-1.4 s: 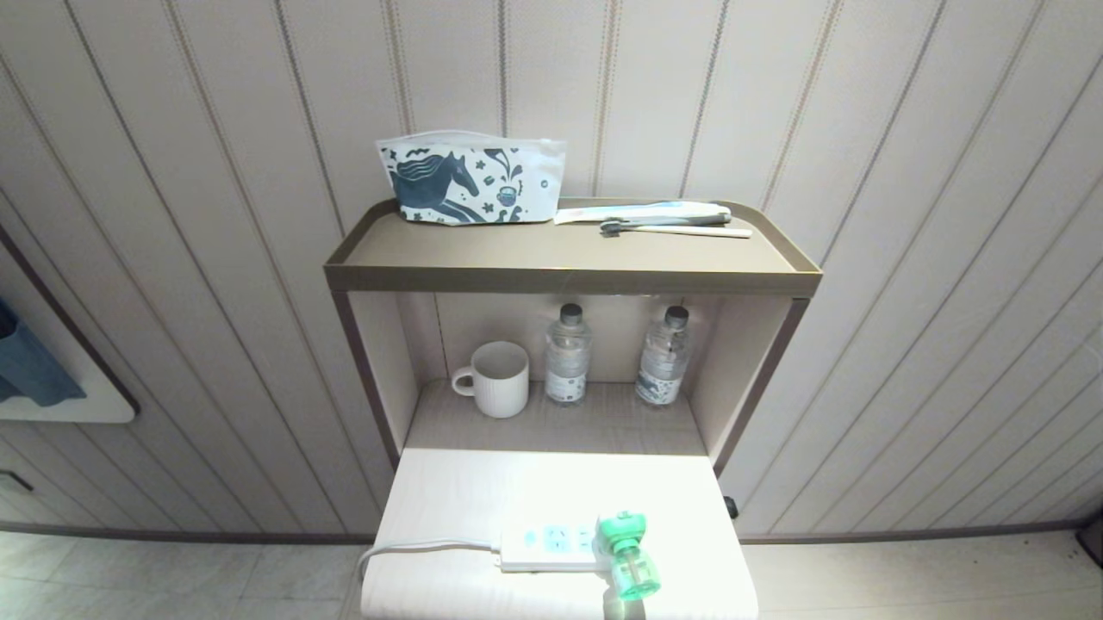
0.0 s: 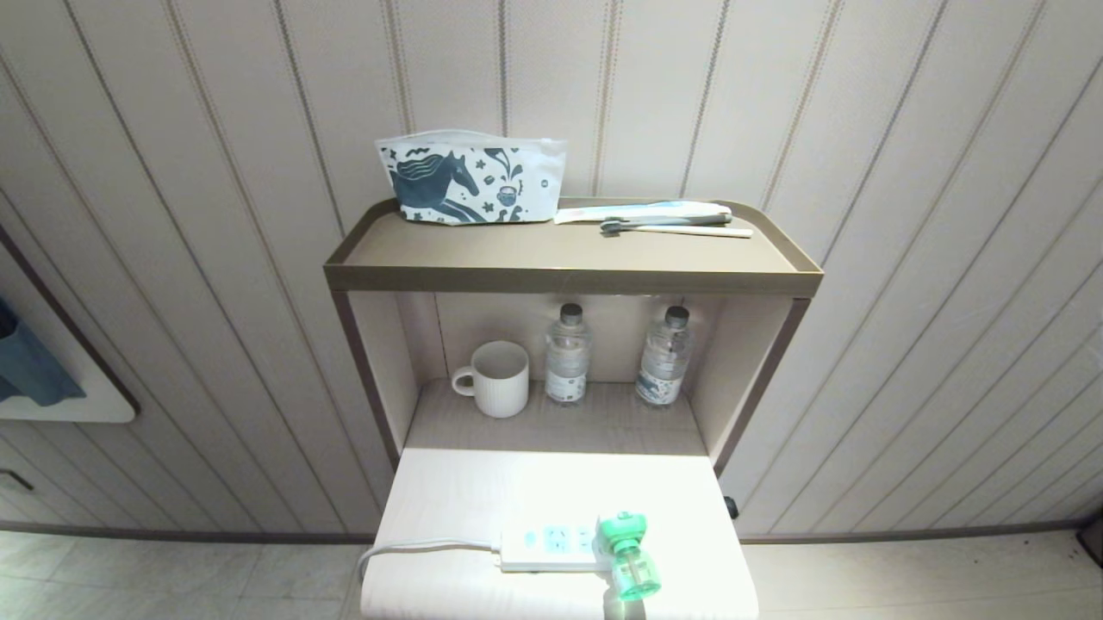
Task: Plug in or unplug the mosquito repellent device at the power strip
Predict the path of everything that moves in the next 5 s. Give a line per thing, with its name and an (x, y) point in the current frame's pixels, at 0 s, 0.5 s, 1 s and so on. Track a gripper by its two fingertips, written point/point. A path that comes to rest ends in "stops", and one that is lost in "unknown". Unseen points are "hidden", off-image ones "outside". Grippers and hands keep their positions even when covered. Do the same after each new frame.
robot's right gripper: outside (898, 490)/(901, 489) (753, 501)/(784, 486) (648, 532)/(718, 498) (618, 560)/(696, 521) (603, 580)/(682, 538) (588, 573)/(665, 536) (606, 566)/(649, 546) stops

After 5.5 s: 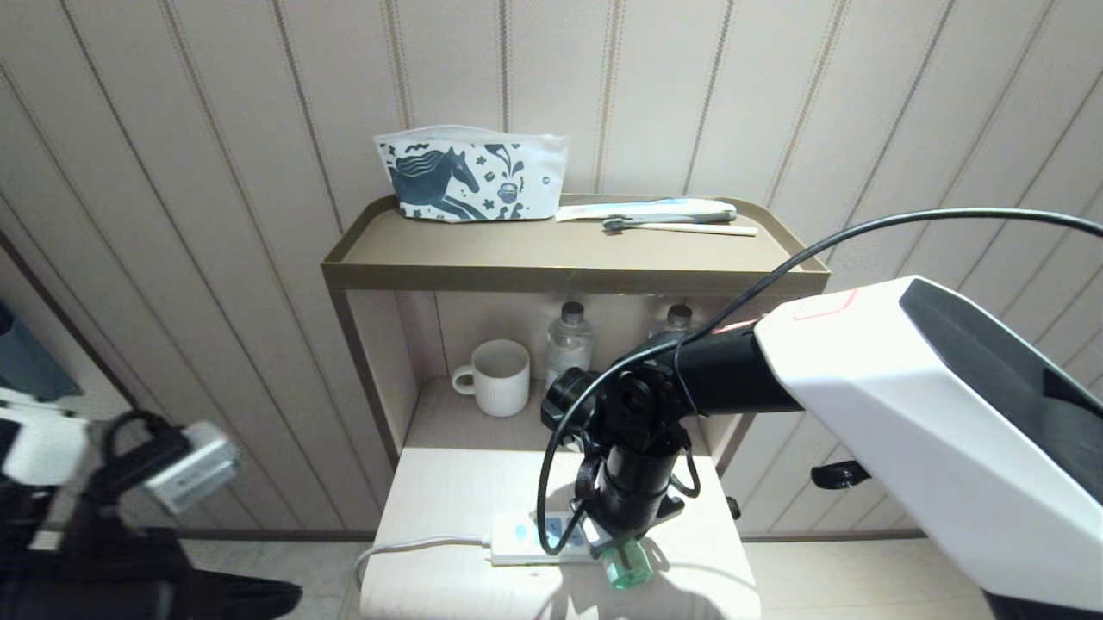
green mosquito repellent device: (619, 546) (614, 543) (614, 544) (614, 544) (612, 542) (611, 539) (606, 530) (623, 518) (644, 511) (663, 516) (682, 523)
robot's left gripper: (301, 602)/(302, 604) (470, 603)/(472, 605) (503, 578)/(504, 579) (518, 559)/(519, 560) (525, 537)/(526, 538) (522, 547)/(523, 548) (515, 566)/(516, 567) (515, 556)/(517, 558) (484, 505)/(486, 506) (329, 475)/(331, 476) outside
robot's right gripper: (596, 556)/(634, 538) (591, 552)/(629, 534) (590, 556)/(627, 537) (590, 559)/(627, 540) (589, 558)/(626, 539) (590, 556)/(627, 538) (583, 538)/(621, 520) (595, 523)/(634, 505) (616, 515)/(658, 497) (635, 519)/(678, 500) (644, 522)/(689, 503)

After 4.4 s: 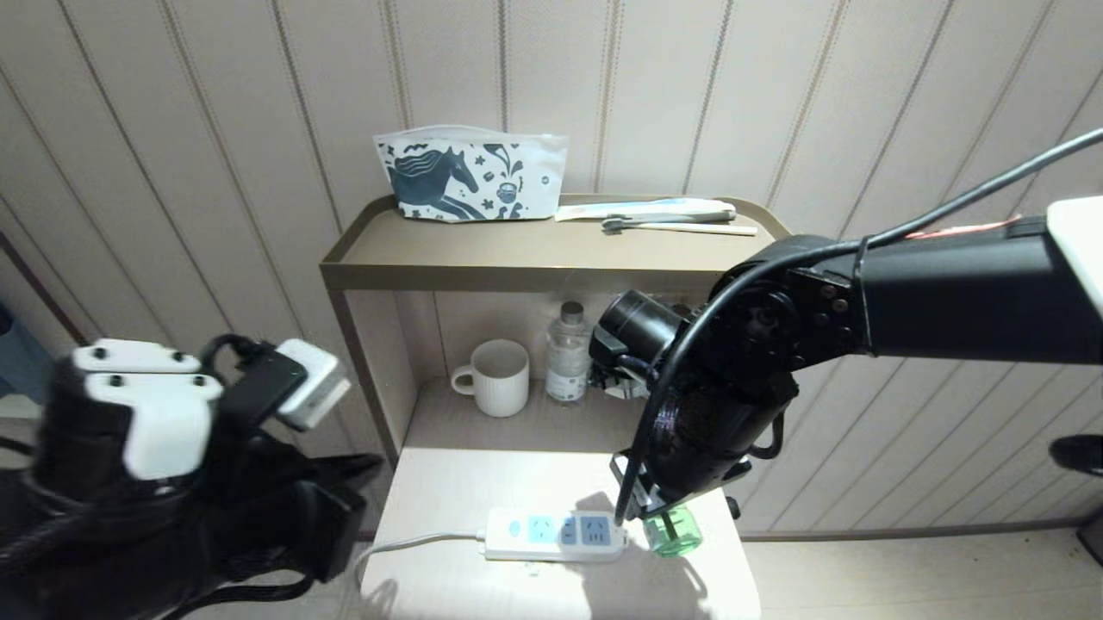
green mosquito repellent device: (660, 515) (677, 519) (701, 536) (717, 538) (708, 522) (693, 497) (670, 481) (656, 479) (645, 476) (650, 472) (662, 467)
robot's left gripper: (382, 475)/(383, 476) outside outside outside outside outside stops
robot's right gripper: (631, 519)/(673, 500) (643, 522)/(687, 503) (662, 536)/(708, 515) (681, 547)/(727, 524) (662, 517)/(708, 497) (662, 501)/(710, 480) (634, 479)/(680, 464) (626, 477)/(671, 464) (618, 479)/(661, 464) (601, 464)/(643, 453) (638, 460)/(682, 451)

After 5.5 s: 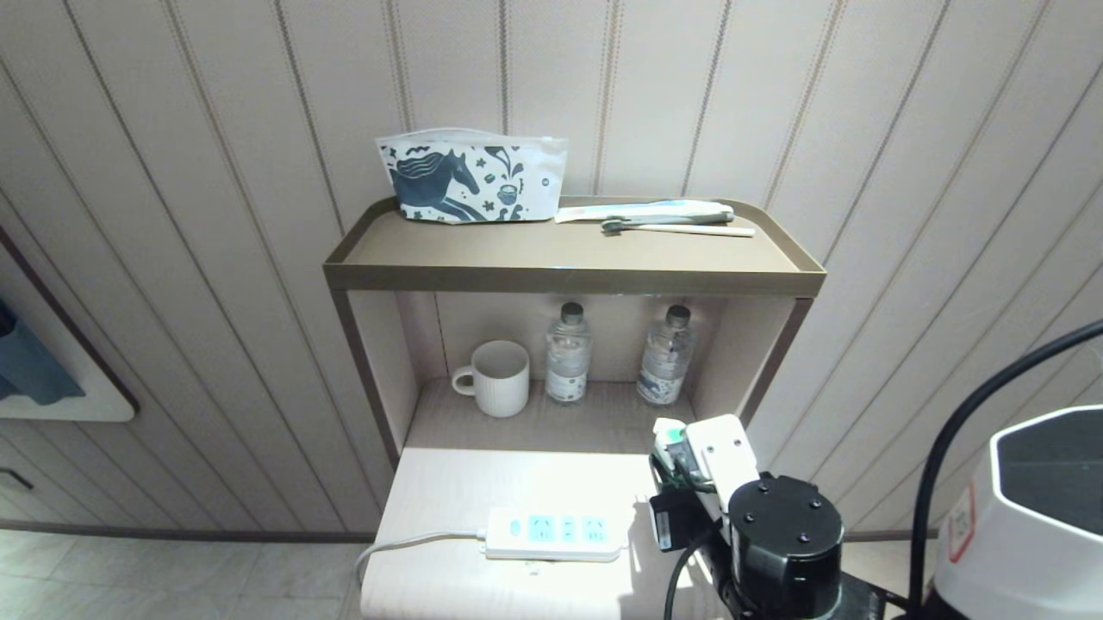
green mosquito repellent device: (676, 462) (687, 471) (700, 478) (714, 496) (726, 472) (737, 449) (732, 435) (718, 426) (707, 415) (701, 410) (696, 413)
white power strip: (555, 534) (555, 533) (555, 518) (557, 489) (557, 485) stops
robot's right gripper: (652, 459)/(697, 448) (661, 471)/(706, 457) (677, 479)/(722, 466) (684, 496)/(731, 480) (697, 476)/(746, 462) (718, 436)/(768, 431) (708, 432)/(755, 429) (693, 420)/(739, 417) (689, 406)/(735, 405) (684, 396)/(729, 395) (679, 400)/(723, 399)

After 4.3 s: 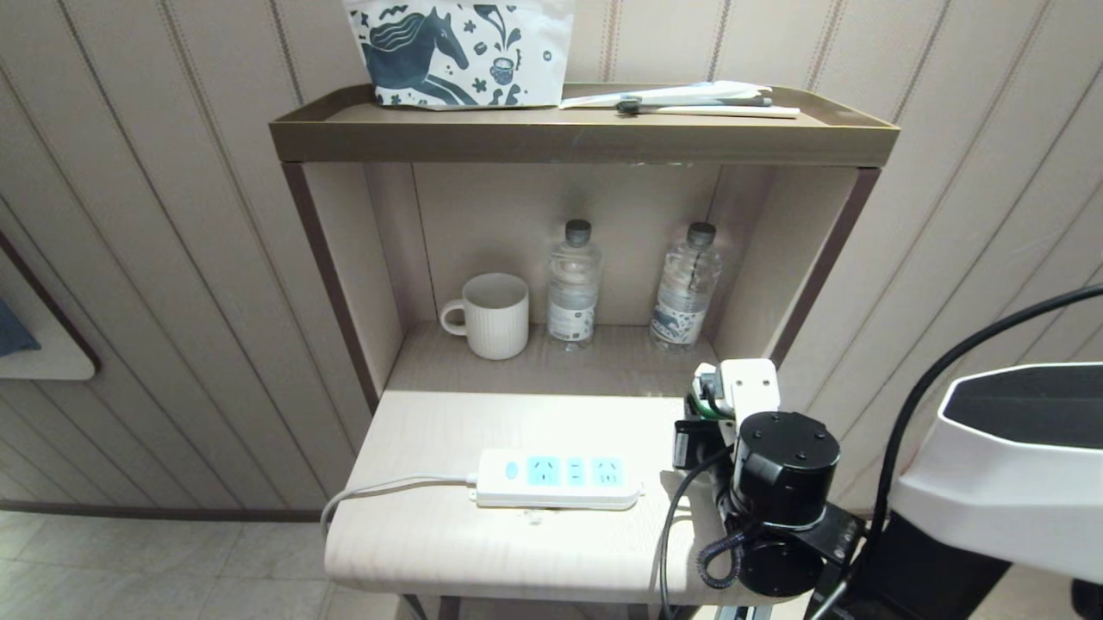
robot's right gripper: (687, 396)/(733, 396) (680, 399)/(724, 398) (679, 399)/(724, 398) (668, 398)/(737, 396) (665, 393)/(752, 389) (695, 373)/(802, 367) (866, 326)/(925, 324) outside outside outside outside

